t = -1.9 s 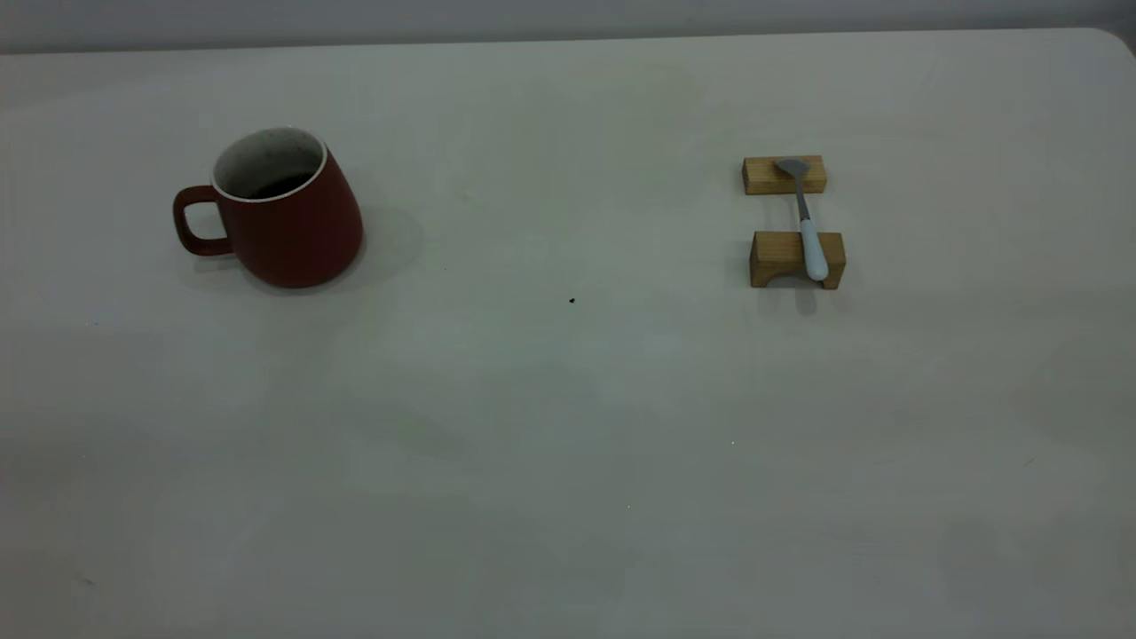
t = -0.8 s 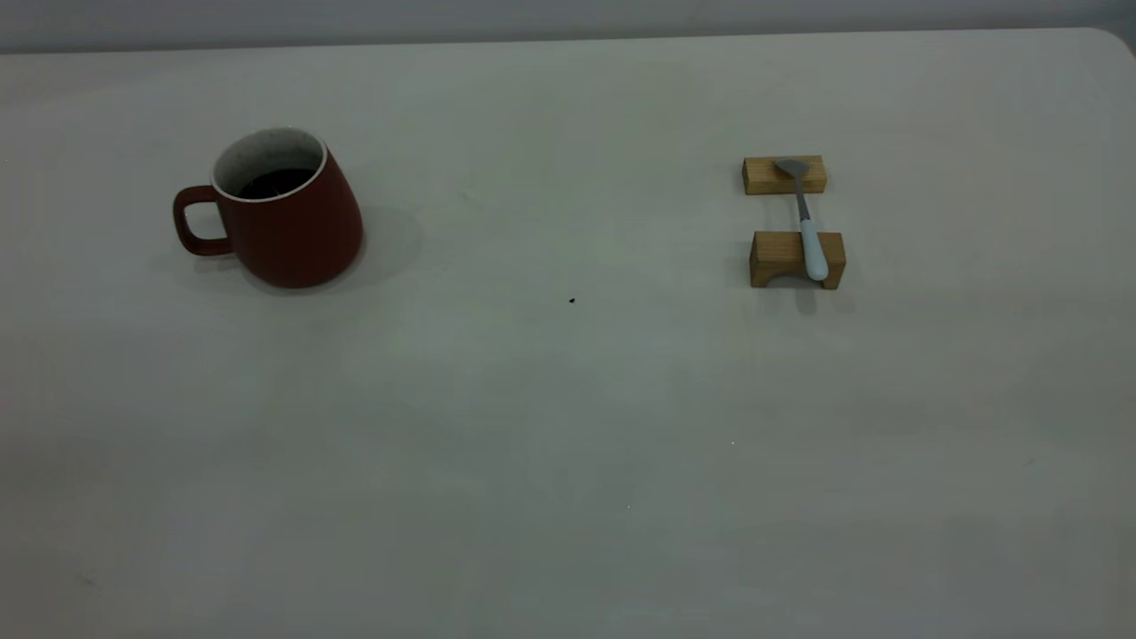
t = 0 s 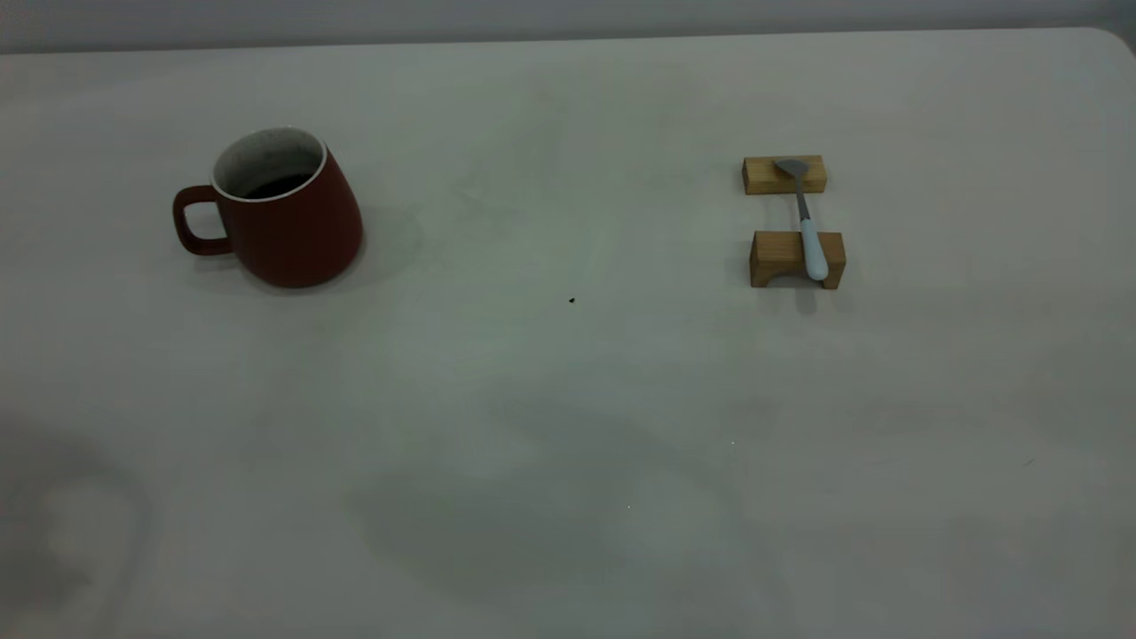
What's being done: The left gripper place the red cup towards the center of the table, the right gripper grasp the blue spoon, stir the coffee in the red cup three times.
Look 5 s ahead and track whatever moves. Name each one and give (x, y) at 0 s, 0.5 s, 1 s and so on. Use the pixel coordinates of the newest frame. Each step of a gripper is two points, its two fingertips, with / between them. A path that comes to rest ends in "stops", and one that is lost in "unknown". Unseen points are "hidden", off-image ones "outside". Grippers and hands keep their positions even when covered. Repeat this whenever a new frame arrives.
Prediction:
red cup: (275, 209) (275, 209) (275, 209) (313, 211) (350, 213) (387, 215) (430, 223) (444, 225) stops
robot's left gripper: outside outside (111, 101)/(139, 160) (171, 151)/(192, 208) (237, 161)/(247, 218) (321, 167)/(325, 227) (380, 181)/(385, 242) outside/(222, 47) outside outside outside

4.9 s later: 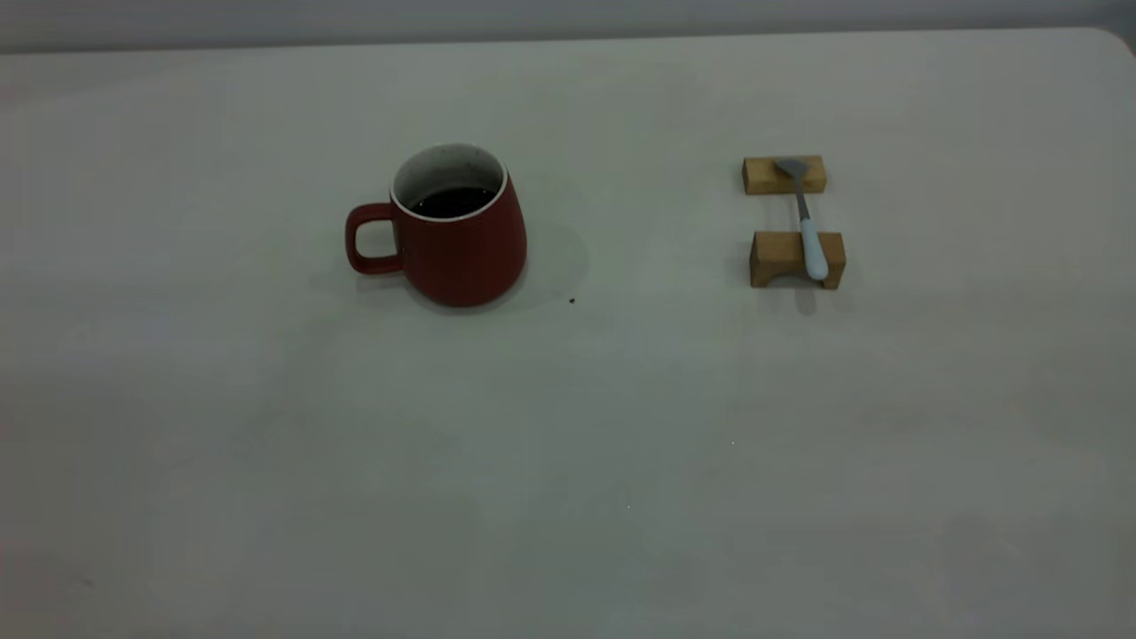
robot's right gripper: outside outside outside outside outside outside (966, 112)/(1068, 105) (829, 214)/(914, 202) (768, 246)/(847, 233) (797, 269)/(856, 255) (831, 258)/(848, 254)

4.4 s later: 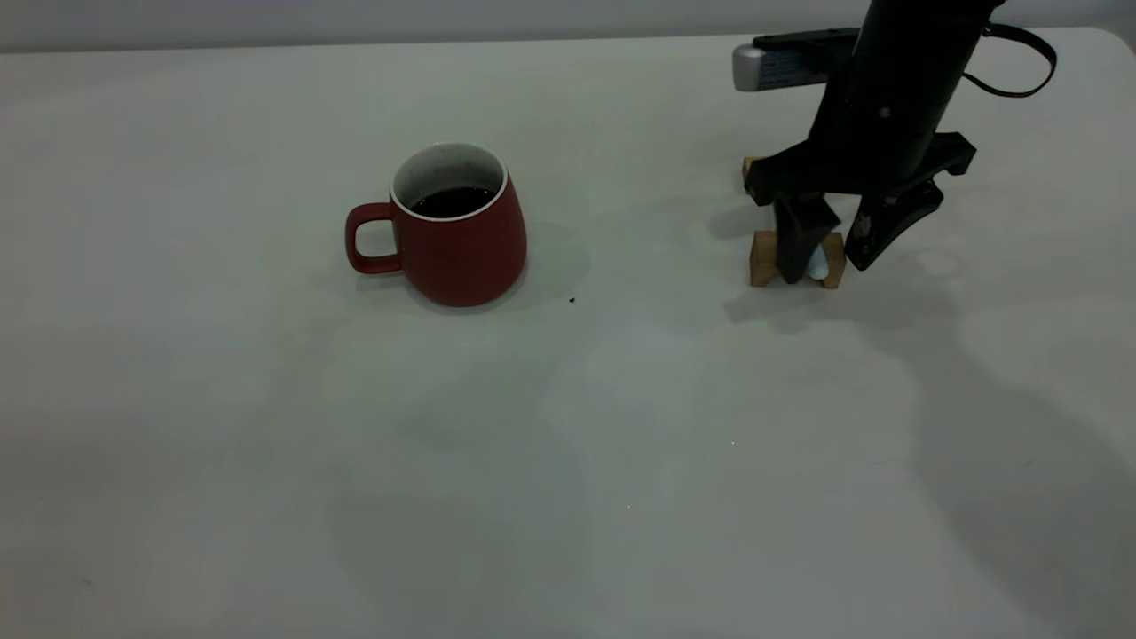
blue-handled spoon: (806, 220) hidden hidden hidden (396, 66) (428, 158) (468, 163) (432, 171) (455, 179) (471, 177) (464, 173)
robot's right gripper: (789, 269)/(854, 255) (831, 259)/(848, 254) (710, 65)/(731, 72) outside outside (386, 50)/(379, 63) (408, 61)/(404, 74) (395, 80)/(390, 92) (445, 89)/(441, 101) (389, 66)/(387, 83) (421, 87)/(416, 99)

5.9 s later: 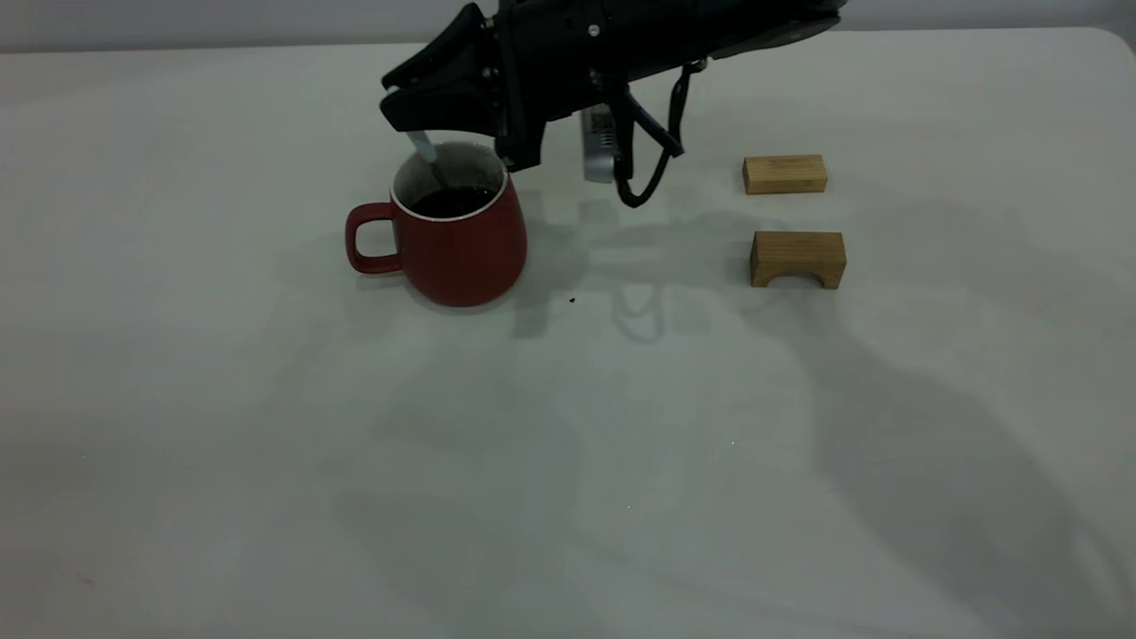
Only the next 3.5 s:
blue-handled spoon: (440, 181) (424, 211) (429, 213) stops
robot's right gripper: (397, 94)/(396, 110) (407, 98)/(427, 161) outside outside outside outside outside outside

